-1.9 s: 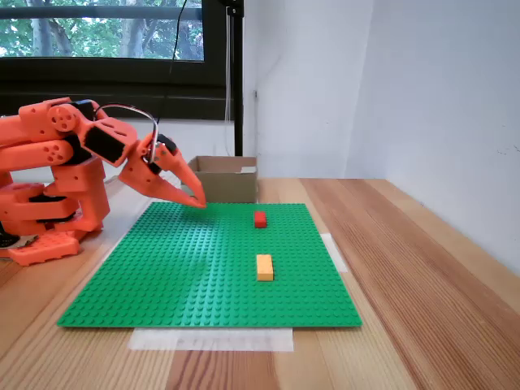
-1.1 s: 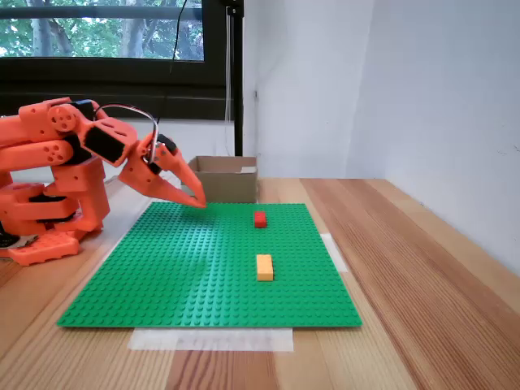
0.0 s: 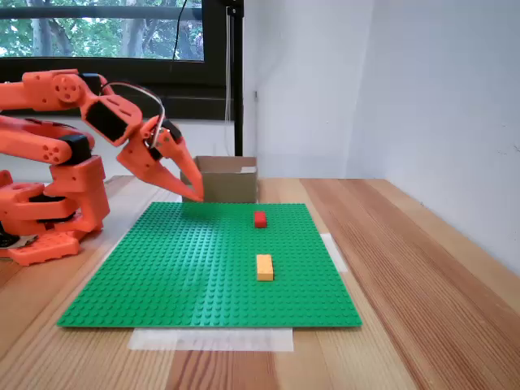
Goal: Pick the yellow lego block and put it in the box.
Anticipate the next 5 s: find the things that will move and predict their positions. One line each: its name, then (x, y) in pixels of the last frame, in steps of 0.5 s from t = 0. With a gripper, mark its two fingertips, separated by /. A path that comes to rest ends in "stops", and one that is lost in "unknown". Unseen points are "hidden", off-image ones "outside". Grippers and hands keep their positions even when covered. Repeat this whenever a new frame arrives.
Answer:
gripper: (203, 200)/(203, 200) (217, 193)/(217, 193) (232, 197)/(232, 197) (240, 211)/(240, 211) (252, 225)/(255, 224) (249, 242)/(276, 239) (249, 257)/(275, 256) (253, 264)/(279, 263) (254, 268)/(280, 268) (259, 266)/(284, 266) (255, 270)/(280, 269)

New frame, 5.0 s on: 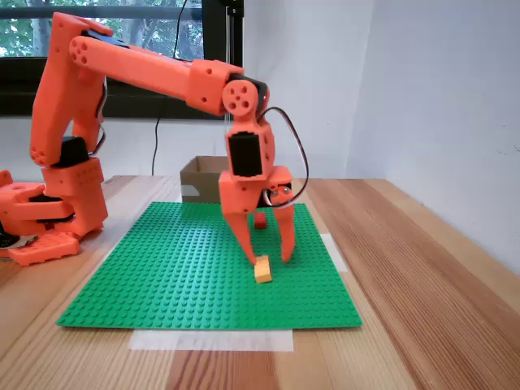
yellow lego block: (262, 269) (271, 267) (273, 266) (264, 266) (262, 265) (259, 246) (251, 201) (236, 156) (227, 135) (219, 139) (222, 156)
gripper: (255, 270)/(280, 269) (254, 271)/(279, 270) (259, 273)/(282, 272) (260, 274)/(267, 274) (258, 277)/(266, 277) (258, 255)/(266, 254) (247, 204)/(255, 201) (230, 158)/(236, 154) (223, 139)/(227, 135) (209, 146)/(212, 143) (219, 161)/(222, 159)

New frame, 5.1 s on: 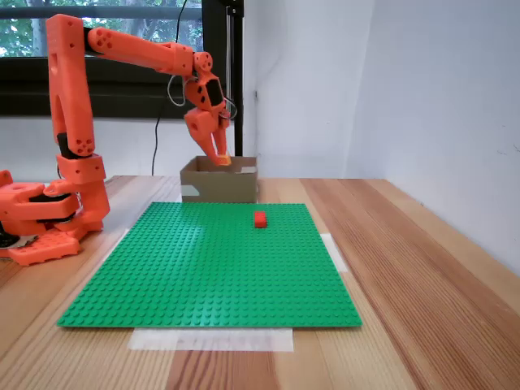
yellow lego block: (223, 160) (225, 175) hidden hidden hidden hidden hidden hidden hidden hidden hidden
gripper: (219, 166)/(222, 164) (222, 183)/(225, 181) (223, 189)/(226, 187) (218, 191)/(227, 187) (222, 182)/(231, 176) (225, 162)/(232, 155) (220, 147)/(223, 142) (221, 160)/(222, 159) (219, 189)/(219, 189) (206, 216)/(206, 216) (201, 222)/(201, 222)

